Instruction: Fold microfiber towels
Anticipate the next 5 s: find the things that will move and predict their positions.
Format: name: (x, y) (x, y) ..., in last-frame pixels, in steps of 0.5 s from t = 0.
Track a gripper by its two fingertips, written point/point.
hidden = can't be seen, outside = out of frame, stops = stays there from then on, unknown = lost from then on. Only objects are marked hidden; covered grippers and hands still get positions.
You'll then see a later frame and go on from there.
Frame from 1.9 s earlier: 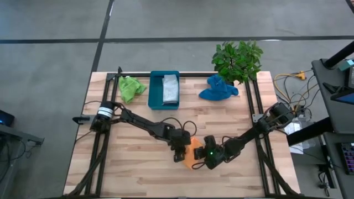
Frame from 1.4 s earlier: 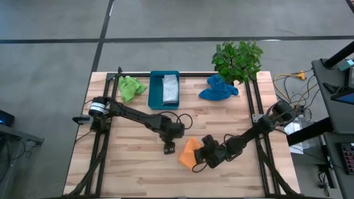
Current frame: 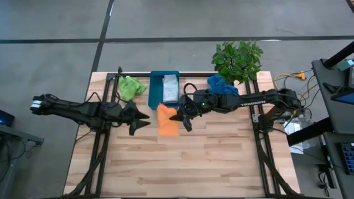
orange microfiber towel: (168, 121) (166, 131) (166, 134) (166, 132) (168, 132) (169, 130) (170, 129) (170, 126) (170, 126) (171, 125) (171, 122)
robot's left gripper: (150, 118)/(150, 123) (159, 125)/(156, 130) (160, 130)/(155, 135) (164, 131)/(158, 135) (166, 132)/(161, 136) (168, 129)/(164, 133) (170, 127)/(167, 130) (171, 125)/(166, 131) (173, 125)/(171, 130) (172, 127)/(172, 128) (171, 123)/(171, 123)
robot's right gripper: (170, 118)/(170, 118) (169, 129)/(169, 129) (169, 130)/(169, 130) (167, 125)/(167, 125) (169, 126)/(169, 125) (170, 125)/(170, 124) (171, 124)/(171, 124) (172, 121)/(172, 120) (172, 121)/(172, 121) (172, 122)/(172, 121) (181, 119)/(182, 115)

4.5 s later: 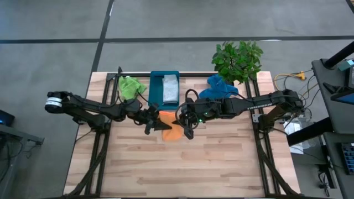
orange microfiber towel: (171, 125) (171, 122) (164, 96) (169, 91) (170, 91) (169, 92) (169, 94) (169, 96) (169, 96) (168, 95) (168, 93)
robot's left gripper: (172, 127)/(172, 128) (171, 123)/(171, 123) (165, 97)/(165, 97) (169, 92)/(169, 92) (170, 97)/(170, 97) (170, 95)/(170, 95) (170, 95)/(170, 95) (171, 99)/(171, 99) (170, 100)/(172, 99) (170, 94)/(174, 94) (167, 87)/(172, 88)
robot's right gripper: (172, 122)/(172, 121) (181, 119)/(182, 115) (190, 112)/(192, 105) stops

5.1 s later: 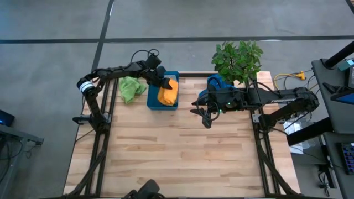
orange microfiber towel: (168, 92) (165, 91) (159, 89) (158, 89) (157, 90) stops
robot's left gripper: (166, 88)/(171, 89) (163, 90)/(164, 90) (157, 88)/(157, 88) (152, 84)/(156, 86) (157, 87)/(159, 91) (156, 100)/(156, 100) (151, 96)/(151, 96) (157, 88)/(157, 88) (160, 87)/(160, 87) (161, 83)/(161, 83) (152, 68)/(152, 68)

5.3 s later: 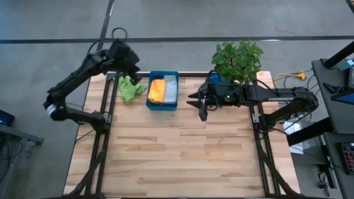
green microfiber towel: (131, 88) (131, 88) (131, 88) (131, 94) (118, 111) (105, 102) (96, 87) (90, 77) (97, 66) (108, 56) (107, 59)
robot's left gripper: (140, 69)/(140, 69) (135, 75)/(138, 79) (132, 83)/(134, 86) (128, 81)/(128, 81) (115, 92)/(115, 92) (101, 73)/(101, 73) (91, 51)/(91, 51) (83, 32)/(83, 32) (85, 26)/(85, 26) (82, 20)/(82, 20) (84, 19)/(84, 19)
robot's right gripper: (187, 101)/(188, 97) (185, 86)/(187, 83) (185, 89)/(186, 86) (183, 90)/(185, 87) (178, 110)/(178, 107) (173, 112)/(173, 108) (171, 99)/(172, 92) (165, 97)/(168, 89) (146, 87)/(149, 80) (138, 91)/(140, 84) (140, 85)/(143, 79)

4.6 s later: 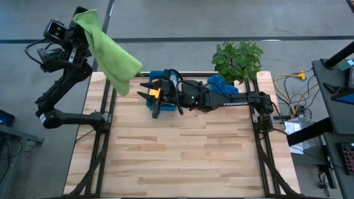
green microfiber towel: (110, 54) (106, 61) (111, 56) (110, 60) (111, 58) (112, 58) (115, 56) (115, 56) (118, 56) (123, 56) (123, 58)
robot's left gripper: (83, 19)/(83, 19) (84, 19)/(84, 19) (87, 18)/(87, 18) (87, 19)/(87, 19) (88, 18)/(88, 18) (94, 19)/(94, 19) (94, 16)/(94, 16) (94, 17)/(94, 17) (99, 15)/(99, 15) (103, 17)/(103, 17) (103, 17)/(103, 17)
robot's right gripper: (138, 90)/(141, 84) (140, 84)/(143, 78) (139, 86)/(141, 80) (139, 85)/(141, 79) (139, 85)/(141, 79) (139, 84)/(141, 78) (139, 85)/(141, 79) (139, 83)/(142, 77) (139, 82)/(142, 76) (140, 78)/(140, 77) (145, 82)/(145, 82)

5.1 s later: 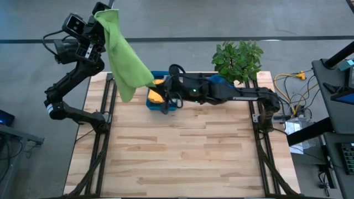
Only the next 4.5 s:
green microfiber towel: (123, 59) (149, 77) (199, 121) (207, 138) (203, 142) (204, 150) (195, 151) (190, 143) (186, 130) (181, 121)
robot's left gripper: (102, 17)/(102, 17) (116, 20)/(113, 27) (152, 50)/(145, 57) (191, 99)/(186, 107) (212, 130)/(209, 137) (208, 133)/(202, 137) (198, 146)/(191, 147) (191, 122)/(186, 124) (180, 108)/(179, 113) (178, 104)/(179, 110)
robot's right gripper: (150, 87)/(150, 87) (175, 96)/(175, 96) (205, 105)/(205, 105) (219, 128)/(219, 128) (227, 139)/(227, 139) (209, 149)/(209, 149) (195, 146)/(195, 146) (190, 134)/(190, 134) (186, 112)/(186, 112) (183, 104)/(183, 104)

